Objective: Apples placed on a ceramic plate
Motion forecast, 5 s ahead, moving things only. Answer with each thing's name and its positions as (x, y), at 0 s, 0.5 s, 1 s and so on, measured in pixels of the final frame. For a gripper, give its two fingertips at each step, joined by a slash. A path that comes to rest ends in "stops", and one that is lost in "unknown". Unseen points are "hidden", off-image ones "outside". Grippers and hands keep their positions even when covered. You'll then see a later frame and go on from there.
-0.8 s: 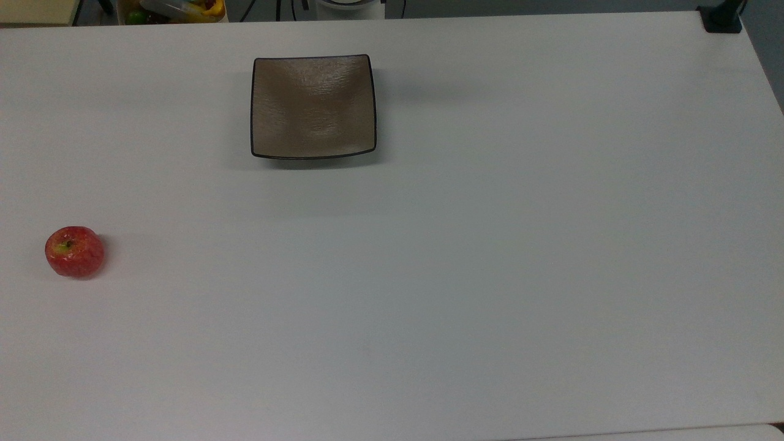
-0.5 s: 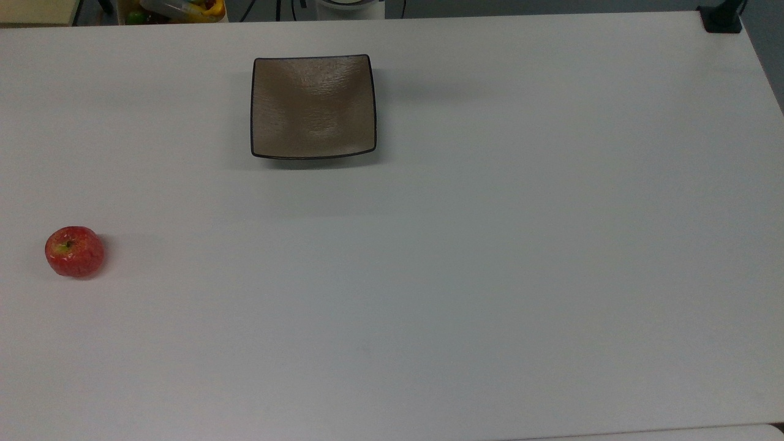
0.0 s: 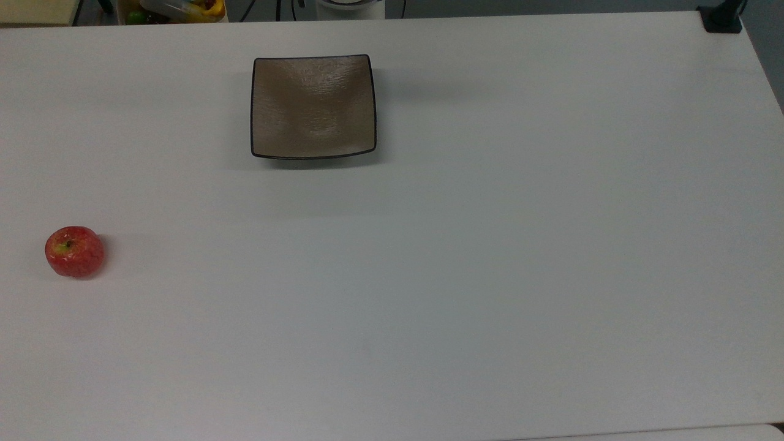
gripper: (305, 2)/outside (304, 3)/outside (288, 15)/(357, 9) (184, 84)/(257, 91) (89, 147)/(151, 171) (14, 180)/(56, 215) (22, 215)/(57, 250) (33, 227)/(66, 261) (49, 233)/(82, 267) (61, 239)/(92, 267) (61, 242)/(88, 266)

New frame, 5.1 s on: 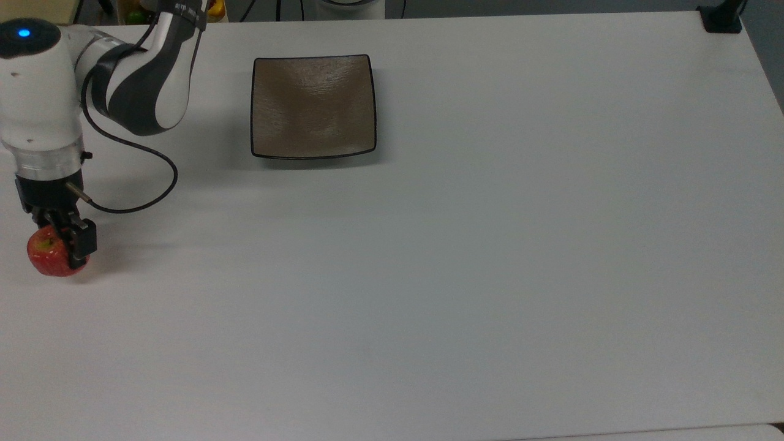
red apple: (58, 250) (97, 181) (228, 96) (291, 70) (307, 101) (312, 112) (314, 114) (314, 104) stops
gripper: (52, 241)/(79, 265) (64, 188)/(102, 211) (205, 85)/(257, 93) (273, 72)/(319, 62) (285, 106)/(325, 95) (293, 118)/(330, 108) (294, 118)/(331, 108) (295, 116)/(339, 102) (290, 108)/(340, 93) (290, 48)/(355, 42) outside

